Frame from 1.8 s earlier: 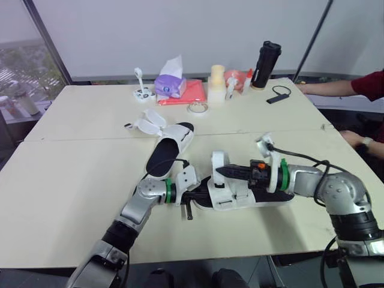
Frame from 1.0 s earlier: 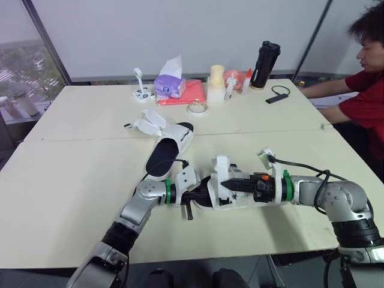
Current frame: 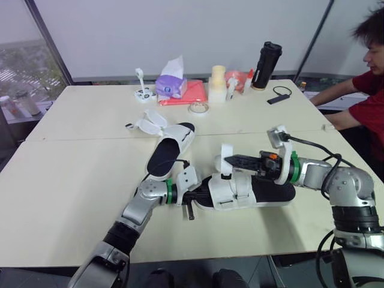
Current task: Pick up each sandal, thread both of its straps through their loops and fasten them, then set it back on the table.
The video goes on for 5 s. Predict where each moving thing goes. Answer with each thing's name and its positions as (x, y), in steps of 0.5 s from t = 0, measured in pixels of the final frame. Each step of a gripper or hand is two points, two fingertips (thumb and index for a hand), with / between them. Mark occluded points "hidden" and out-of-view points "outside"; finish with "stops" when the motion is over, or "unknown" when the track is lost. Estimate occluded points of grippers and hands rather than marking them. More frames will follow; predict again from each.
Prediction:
right gripper: (224, 158)/(226, 160) (221, 183)/(223, 184) (225, 190)/(227, 190) (225, 192)/(227, 191) (226, 196)/(228, 194) (231, 198)/(232, 196) (231, 199)/(233, 195) (228, 203)/(234, 192) (225, 208)/(234, 189) (221, 207)/(233, 186) (218, 196)/(231, 184)
hand on the left: (307, 101)/(304, 106) (308, 101)/(305, 106) (304, 96)/(301, 100) (302, 89)/(299, 93) (297, 86)/(294, 89) outside outside outside outside (310, 101)/(306, 105) (308, 93)/(304, 98)
hand on the right: (320, 116)/(317, 121) (322, 118)/(319, 122) (323, 118)/(319, 123) (323, 119)/(319, 124) (324, 120)/(321, 125) (328, 122)/(325, 127) outside outside outside (326, 121)/(322, 125) (339, 133)/(336, 136)

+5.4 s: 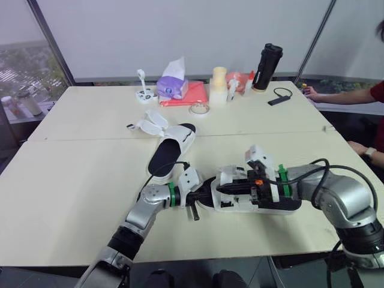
drink bottle with yellow cap: (306, 92) (342, 101) (373, 111) hidden hidden hidden hidden hidden hidden hidden hidden
right gripper: (216, 188)/(229, 182) (221, 194)/(228, 189) (222, 195)/(227, 192) (214, 185)/(227, 177) (218, 187)/(226, 178) (212, 199)/(220, 190) (206, 212)/(214, 203) (208, 211)/(215, 205) (216, 198)/(221, 196) (223, 187)/(226, 186) (225, 186)/(228, 185)
hand on the left: (307, 88)/(303, 91) (338, 95)/(333, 101) (368, 105)/(363, 113) (383, 109)/(382, 113) outside outside outside outside outside outside outside
hand on the right: (350, 142)/(346, 145) (352, 124)/(347, 128) (362, 118)/(355, 127) outside outside outside outside outside outside outside outside

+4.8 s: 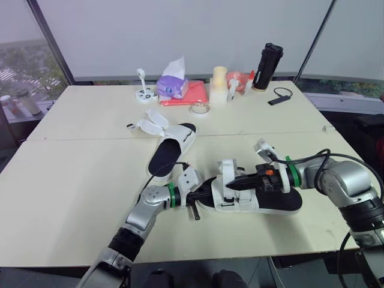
right gripper: (226, 185)/(228, 185) (225, 187)/(227, 186) (225, 188)/(227, 188) (225, 189)/(228, 188) (225, 193)/(228, 192) (226, 202)/(229, 197) (225, 208)/(232, 193) (222, 196)/(230, 182) (219, 189)/(227, 183) (224, 207)/(231, 198) (229, 228)/(237, 214)

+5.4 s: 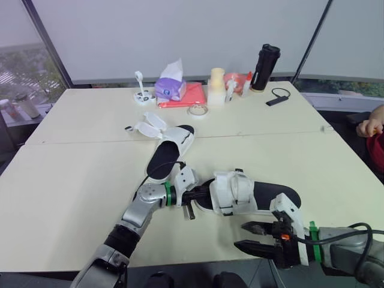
right gripper: (233, 244)/(241, 226) (227, 228)/(236, 214) (219, 227)/(226, 220) (228, 252)/(232, 246) (221, 203)/(225, 203) (220, 172)/(226, 172) (218, 172)/(228, 163) (217, 178)/(223, 173) (224, 169)/(230, 166) (234, 156)/(243, 150) (245, 142)/(257, 134)

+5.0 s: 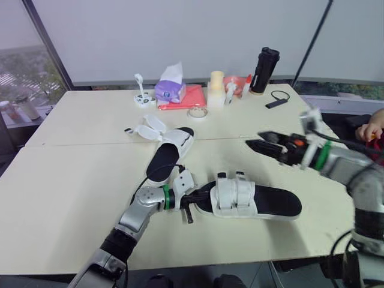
white sandal with black insole: (247, 200) (242, 196) (243, 193) (264, 177) (298, 152) (307, 161) (308, 161) (314, 163) (316, 164) stops
white sandal with black insole: (169, 153) (163, 149) (164, 146) (163, 145) (159, 145) (161, 145) (163, 145) (167, 144) (173, 148) (178, 156) (185, 163)
left gripper: (218, 196)/(217, 193) (192, 206)/(187, 191) (184, 212)/(177, 186) (187, 205)/(178, 178) (193, 194)/(182, 170) (194, 195)/(182, 172) (173, 158)/(158, 139) (173, 129)/(168, 129) (179, 128)/(177, 134) (190, 145)/(187, 149) (200, 157)/(196, 160)
right gripper: (245, 142)/(257, 133) (248, 189)/(254, 186) (234, 187)/(238, 187) (252, 163)/(255, 166) (292, 128)/(294, 131) (294, 127)/(296, 134) (263, 188)/(268, 193) (228, 178)/(241, 170) (220, 174)/(236, 162) (230, 175)/(245, 164) (237, 178)/(252, 168)
hand on the left: (377, 137)/(368, 139) (374, 127)/(364, 129) (377, 126)/(367, 128) (375, 123)/(365, 126) (369, 119)/(359, 121) (373, 121)/(363, 124) (381, 120)/(374, 121) outside outside outside outside

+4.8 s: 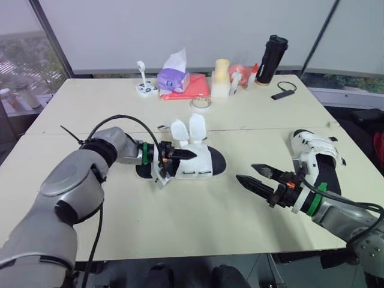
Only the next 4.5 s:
white sandal with black insole: (318, 166) (318, 165) (316, 164) (316, 164) (316, 164) (317, 165) (316, 165) (317, 165) (310, 163) (311, 163)
white sandal with black insole: (182, 160) (187, 164) (183, 163) (170, 161) (176, 163) (188, 177) (186, 182) (186, 183) (181, 183) (181, 183)
left gripper: (197, 155)/(193, 158) (200, 153)/(196, 160) (188, 137)/(184, 157) (175, 142)/(178, 162) (189, 150)/(187, 156) (201, 172)/(197, 175) (198, 183)/(193, 183) (177, 168)/(172, 180) (162, 157)/(169, 179) (164, 193)/(165, 198)
right gripper: (236, 176)/(251, 165) (239, 179)/(254, 169) (240, 176)/(255, 166) (238, 172)/(253, 163) (237, 173)/(252, 165) (238, 171)/(253, 164) (238, 171)/(254, 164) (237, 172)/(252, 164) (237, 172)/(251, 165) (234, 166)/(247, 159)
hand on the left: outside outside outside outside outside outside outside (358, 133)/(349, 127) (349, 125)/(343, 124) (360, 127)/(352, 127)

